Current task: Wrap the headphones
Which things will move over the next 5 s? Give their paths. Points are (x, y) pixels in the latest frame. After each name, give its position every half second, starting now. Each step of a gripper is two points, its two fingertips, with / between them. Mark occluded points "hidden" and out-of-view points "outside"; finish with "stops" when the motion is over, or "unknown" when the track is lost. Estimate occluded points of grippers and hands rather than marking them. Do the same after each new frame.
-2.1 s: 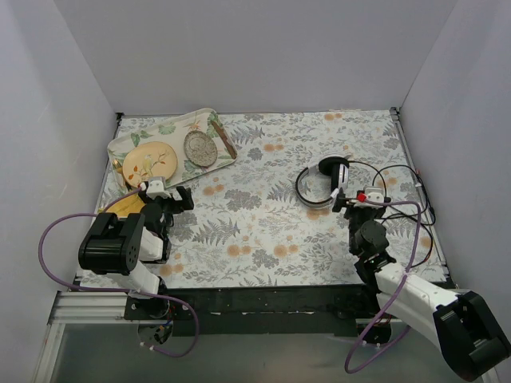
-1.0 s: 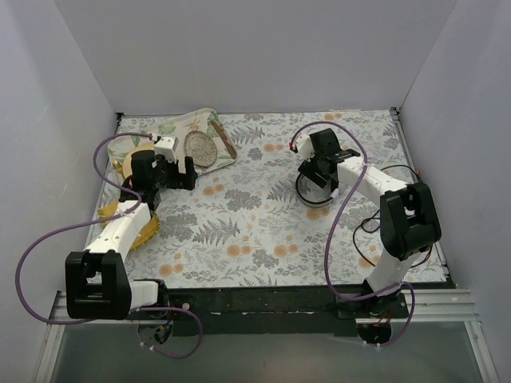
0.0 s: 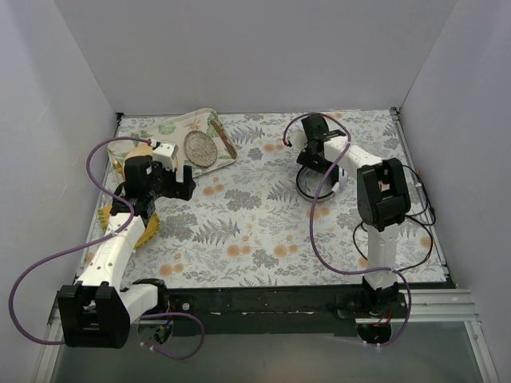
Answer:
black and white wired headphones: (323, 175) (316, 171) (270, 175) (224, 174) (211, 180) (207, 180) (205, 181) (208, 180) (208, 180) (204, 174) (192, 147)
robot's left gripper: (170, 177)/(195, 184) (170, 177)/(195, 185) (168, 170)/(195, 178) (161, 172)/(189, 178) (169, 168)/(194, 174) (169, 176)/(186, 181) (170, 176)/(179, 178) (172, 165)/(188, 170) (175, 171)/(180, 173) (178, 178)/(179, 178) (154, 144)/(156, 144)
robot's right gripper: (324, 167)/(332, 147) (328, 158)/(331, 153) (291, 168)/(298, 162) (240, 169)/(248, 163) (231, 174)/(239, 167) (227, 176)/(235, 169) (225, 176)/(234, 169) (229, 173)/(237, 166) (230, 173)/(238, 166) (221, 180)/(238, 162) (256, 197)/(273, 170)

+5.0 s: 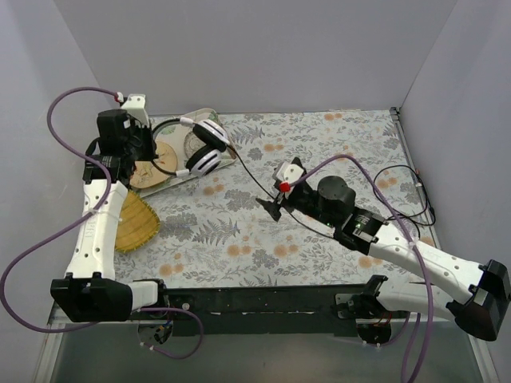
black and white wired headphones: (192, 147) (185, 118) (186, 119) (209, 157) (229, 185) (237, 175) (217, 129) (184, 77) (159, 61) (176, 115) (195, 150)
robot's left gripper: (154, 144)/(156, 144) (145, 116)/(147, 116) (144, 115)/(146, 115) (152, 144)/(154, 144) (198, 159)/(199, 159) (211, 159)/(213, 159) (185, 109)/(187, 110) (139, 82)/(141, 82) (103, 62)/(105, 61) (125, 105)/(127, 105) (149, 134)/(151, 135)
robot's right gripper: (256, 197)/(273, 170) (273, 202)/(289, 182) (294, 194)/(294, 194) (266, 163)/(266, 163) (252, 121)/(252, 121) (262, 132)/(262, 132) (234, 166)/(242, 153) (243, 199)/(243, 198) (230, 241)/(230, 241) (228, 211)/(228, 211) (257, 135)/(257, 135)

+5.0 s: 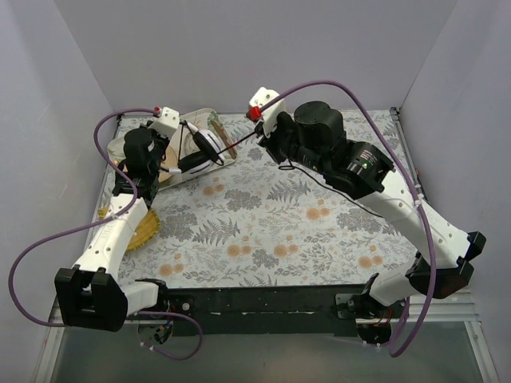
black and white wired headphones: (195, 150) (214, 182) (230, 186) (229, 151) (200, 91) (175, 73) (163, 93) (191, 163) (214, 209) (230, 196) (229, 142)
robot's left gripper: (149, 134)/(151, 135) (189, 161)/(190, 162) (197, 166)/(199, 167) (194, 118)/(196, 119) (153, 82)/(155, 82) (123, 74)/(125, 74) (105, 88)/(107, 88) (157, 147)/(158, 147) (189, 176)/(190, 177) (202, 177)/(204, 178) (193, 116)/(194, 117)
robot's right gripper: (257, 135)/(257, 135) (268, 95)/(268, 95) (275, 111)/(275, 111) (247, 180)/(250, 175) (246, 205)/(250, 200) (232, 239)/(232, 239) (229, 248)/(229, 248) (247, 168)/(247, 168) (270, 100)/(270, 100) (262, 138)/(262, 138) (235, 184)/(238, 180)

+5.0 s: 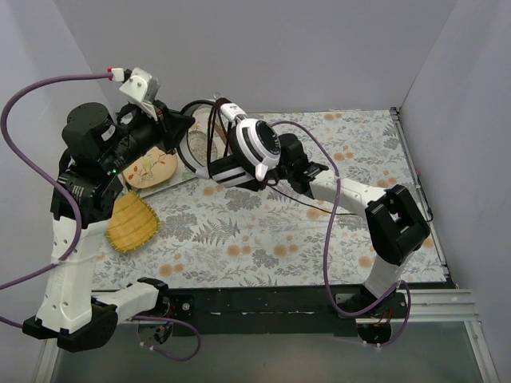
black and white wired headphones: (232, 145) (193, 91) (182, 89) (185, 121) (199, 163) (217, 192) (230, 188) (232, 168) (214, 127) (196, 85) (186, 97)
robot's left gripper: (192, 116)/(194, 117) (139, 86)/(141, 86) (126, 84)/(129, 84) (130, 114)/(132, 114) (158, 152)/(159, 153) (185, 165)/(186, 167) (199, 164)/(200, 165) (209, 126)/(211, 127) (185, 91)/(187, 92) (143, 82)/(145, 82) (135, 96)/(137, 95)
robot's right gripper: (235, 184)/(237, 180) (242, 211)/(243, 210) (226, 244)/(226, 244) (221, 254)/(221, 254) (236, 162)/(236, 162) (257, 118)/(257, 118) (259, 117)/(259, 117) (248, 165)/(251, 161) (256, 191)/(260, 187) (239, 217)/(239, 217) (230, 242)/(230, 242)

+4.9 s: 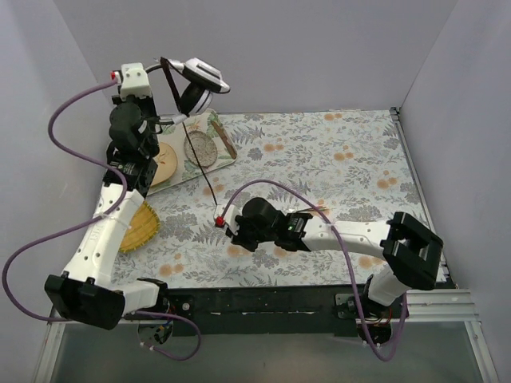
black and white wired headphones: (184, 89) (203, 153) (227, 195) (216, 179) (199, 149) (224, 181) (237, 183) (251, 144) (248, 124) (243, 114) (211, 88)
robot's left gripper: (134, 90)/(136, 90) (167, 130)/(168, 131) (201, 166)/(202, 167) (179, 150)/(180, 151) (167, 133)/(168, 134) (191, 150)/(192, 152) (210, 148)/(211, 150) (217, 110)/(219, 111) (205, 96)/(207, 97) (196, 88)/(198, 89) (160, 85)/(163, 85)
robot's right gripper: (231, 242)/(231, 242) (241, 182)/(241, 182) (275, 121)/(275, 121) (275, 130)/(275, 130) (276, 143)/(276, 143) (268, 111)/(268, 111) (255, 129)/(256, 126) (234, 176)/(236, 171) (225, 171)/(228, 164) (232, 181)/(233, 179) (212, 199)/(212, 199)

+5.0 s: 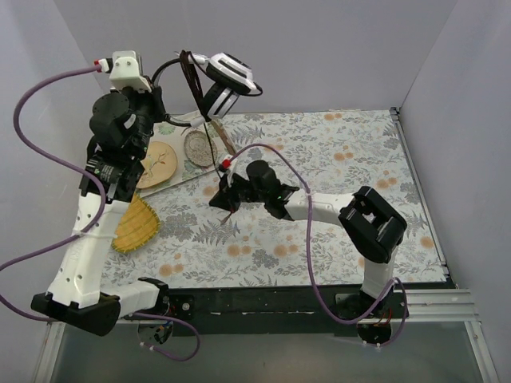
black and white wired headphones: (209, 86) (201, 135) (212, 163) (223, 185) (232, 190) (242, 194) (239, 173) (232, 172) (240, 177) (242, 170) (247, 172)
robot's left gripper: (158, 87)/(160, 86) (142, 109)/(144, 110) (165, 137)/(167, 138) (187, 164)/(189, 165) (201, 166)/(202, 167) (212, 168)/(213, 169) (201, 159)/(203, 159) (197, 179)/(198, 179) (208, 188)/(209, 188) (208, 174)/(210, 174) (218, 175)/(219, 175)
robot's right gripper: (209, 204)/(209, 204) (215, 224)/(215, 224) (237, 179)/(237, 179) (247, 157)/(247, 157) (235, 170)/(236, 168) (233, 175)/(236, 168) (235, 179)/(235, 179) (232, 194)/(232, 194) (238, 201)/(238, 201) (246, 209)/(248, 212) (251, 199)/(253, 201)

